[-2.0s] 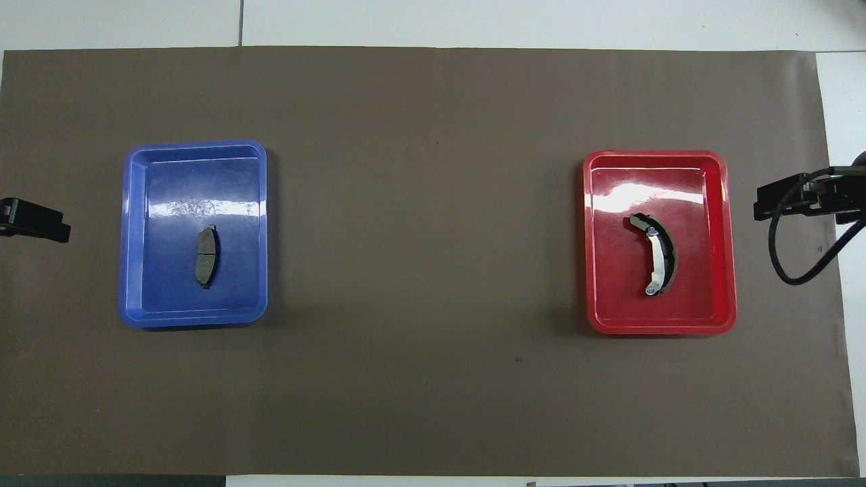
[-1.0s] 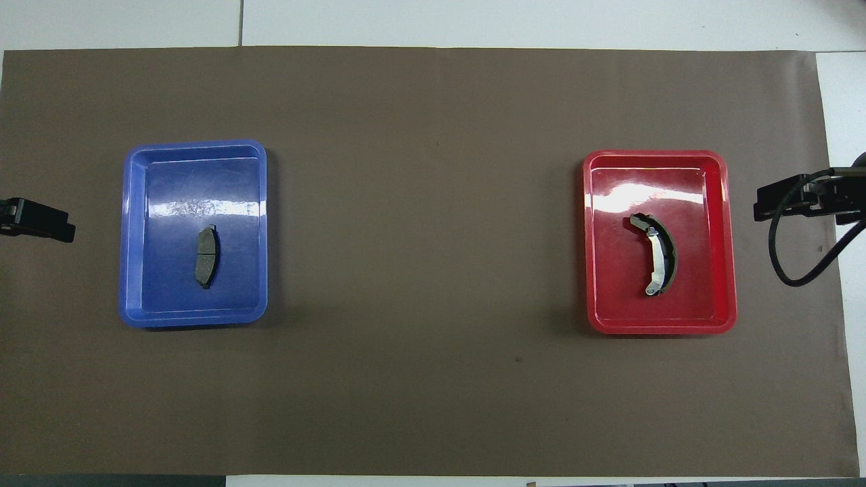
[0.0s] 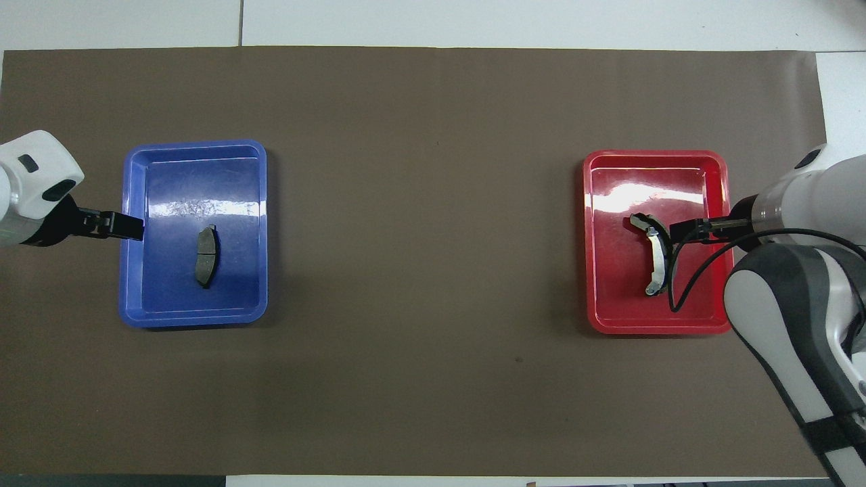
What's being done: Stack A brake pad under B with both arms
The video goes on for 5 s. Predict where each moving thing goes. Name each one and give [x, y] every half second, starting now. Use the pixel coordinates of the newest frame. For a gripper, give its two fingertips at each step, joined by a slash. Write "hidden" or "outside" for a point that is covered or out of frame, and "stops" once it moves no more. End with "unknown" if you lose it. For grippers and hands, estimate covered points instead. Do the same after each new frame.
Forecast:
flat grey brake pad: [206, 257] [206, 257] [206, 257] [200, 256] [255, 243] [372, 252] hidden [410, 253] stops
curved brake shoe: [656, 253] [656, 253] [656, 253] [656, 253] [660, 250] [678, 240] [651, 236] [587, 236] [503, 234] [429, 235] [418, 243]
robot's left gripper: [133, 230]/[72, 226] [204, 251]/[157, 248] [215, 252]/[178, 249] [207, 250]/[186, 249] [254, 231]/[232, 230] [380, 244]/[359, 245] [432, 250]/[398, 248] [388, 232]/[339, 232] [254, 212]/[197, 213] [144, 215]/[80, 216] [52, 223]/outside
robot's right gripper: [732, 233]/[675, 236] [692, 241]/[643, 245] [682, 246]/[636, 252] [675, 246]/[641, 252] [671, 247]/[650, 251] [693, 235]/[669, 237] [668, 233]/[643, 235] [600, 234]/[575, 236] [506, 229]/[481, 230] [440, 229]/[418, 230] [435, 237]/[413, 239]

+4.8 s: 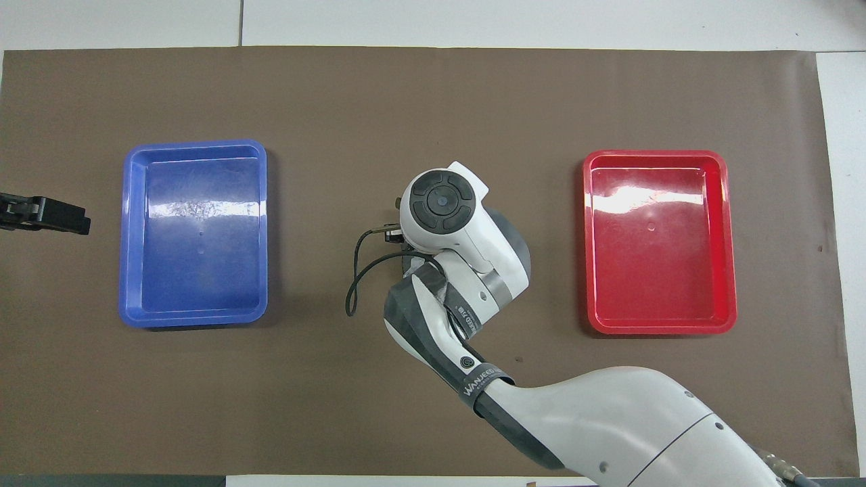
robot's left gripper: [74, 223]/[3, 220] [47, 219]/outside [52, 220]/outside [53, 221]/outside [53, 221]/outside [54, 220]/outside stops
robot's right gripper: [435, 234]/[413, 236] [435, 240]/[413, 242] [430, 244]/[409, 247] [434, 245]/[405, 248] [450, 237]/[402, 240] [606, 178]/[548, 168] [764, 189]/[694, 178] [858, 221]/[780, 213] [841, 222]/[763, 216] [841, 220]/[763, 215] [835, 217]/[758, 212]

